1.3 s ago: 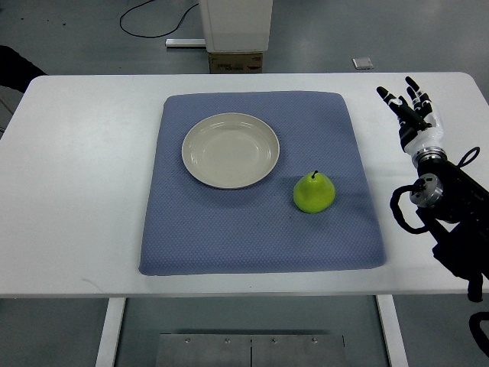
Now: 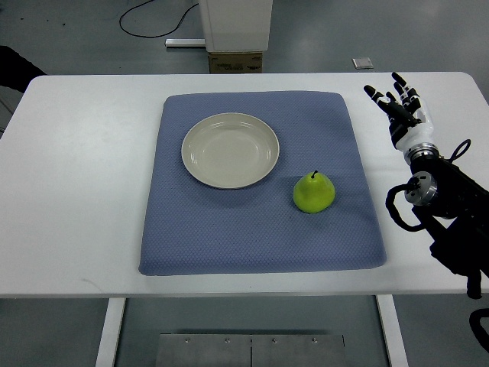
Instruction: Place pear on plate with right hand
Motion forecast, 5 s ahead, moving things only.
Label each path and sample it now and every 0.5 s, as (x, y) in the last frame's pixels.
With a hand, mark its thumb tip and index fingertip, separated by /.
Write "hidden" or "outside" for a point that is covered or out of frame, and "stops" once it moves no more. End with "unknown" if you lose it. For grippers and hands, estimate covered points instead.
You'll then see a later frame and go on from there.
green pear: (314, 193) (314, 193) (314, 193) (314, 193) (314, 193) (314, 193) (314, 193) (314, 193) (314, 193) (313, 189) (309, 180)
black and white robot hand: (365, 87)/(393, 73) (363, 88)/(391, 70) (353, 92)/(377, 68) (333, 110)/(349, 71) (314, 148)/(318, 98) (305, 180)/(302, 129) (307, 187)/(305, 137) (307, 197)/(304, 148) (306, 208)/(302, 159) (305, 207)/(301, 160) (300, 193)/(298, 152)

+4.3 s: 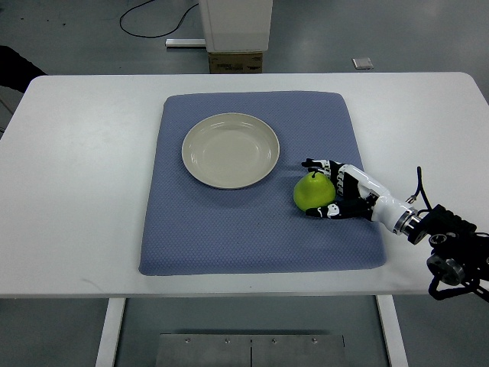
green pear: (314, 193) (311, 184) (307, 175) (287, 143) (262, 123) (241, 121) (247, 132) (246, 138) (251, 145) (257, 152) (258, 154)
black and white robot hand: (306, 213)/(302, 164) (302, 199)/(299, 155) (297, 185)/(296, 147) (277, 152)/(277, 114) (250, 131)/(252, 93) (227, 130)/(230, 93) (232, 140)/(235, 106) (232, 147)/(235, 112) (239, 146)/(242, 106) (245, 146)/(249, 100) (275, 134)/(284, 92)

